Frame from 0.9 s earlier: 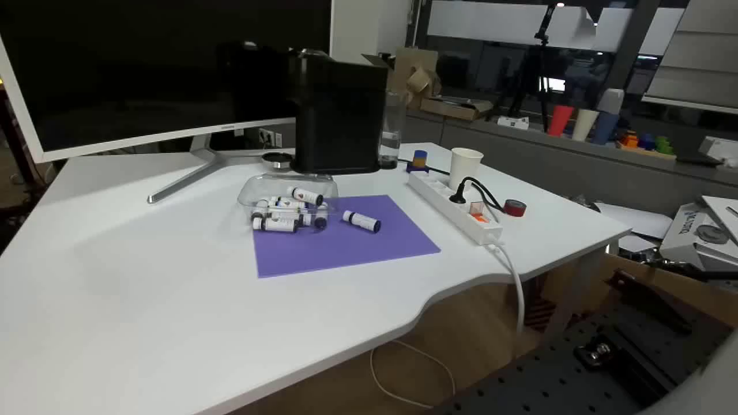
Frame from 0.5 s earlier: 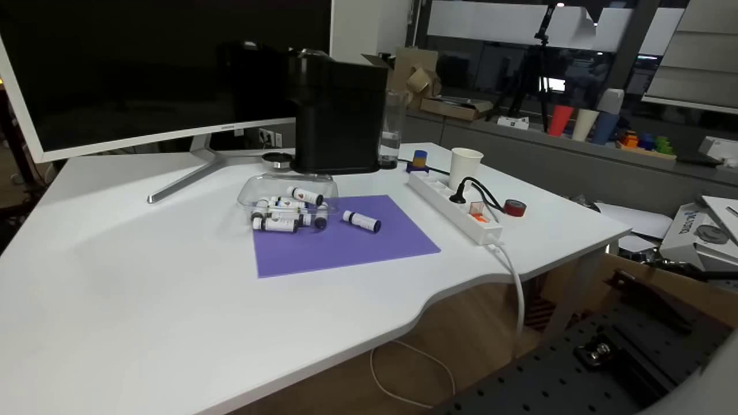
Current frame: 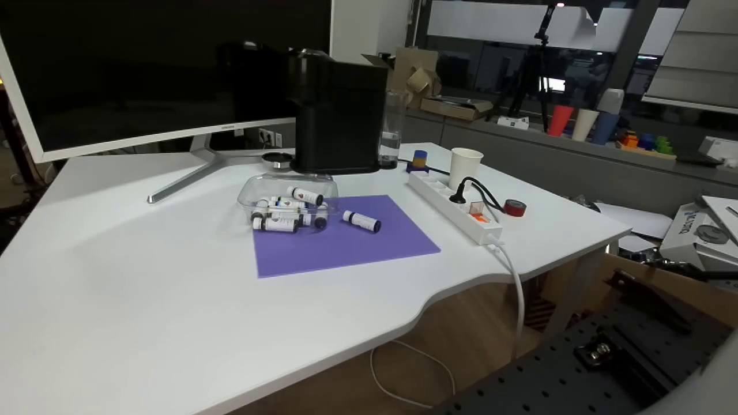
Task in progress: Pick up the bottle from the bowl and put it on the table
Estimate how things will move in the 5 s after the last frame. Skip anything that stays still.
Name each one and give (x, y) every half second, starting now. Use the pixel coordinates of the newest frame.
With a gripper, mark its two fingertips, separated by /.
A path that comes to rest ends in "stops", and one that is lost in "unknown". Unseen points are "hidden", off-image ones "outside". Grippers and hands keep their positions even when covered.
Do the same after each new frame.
gripper: outside (450, 20)/(391, 27) (391, 101)/(354, 106) (374, 110)/(341, 114) (362, 130)/(332, 138) (331, 157)/(302, 168) (314, 172)/(286, 185) (307, 183)/(280, 197) (303, 196)/(284, 205) (298, 199)/(290, 203) (304, 185)/(295, 188)

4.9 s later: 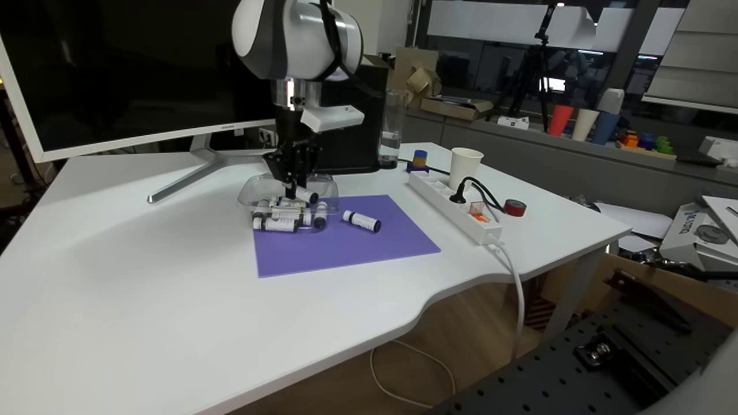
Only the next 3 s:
small white bottle with dark end: (302, 194) (328, 151) (376, 163) (391, 199) (390, 215) (389, 224) (389, 224)
gripper: (300, 193)/(292, 197) (330, 153)/(321, 155) (376, 166)/(367, 167) (392, 203)/(382, 204) (404, 210)/(385, 213) (408, 171)/(371, 171) (406, 130)/(367, 127)

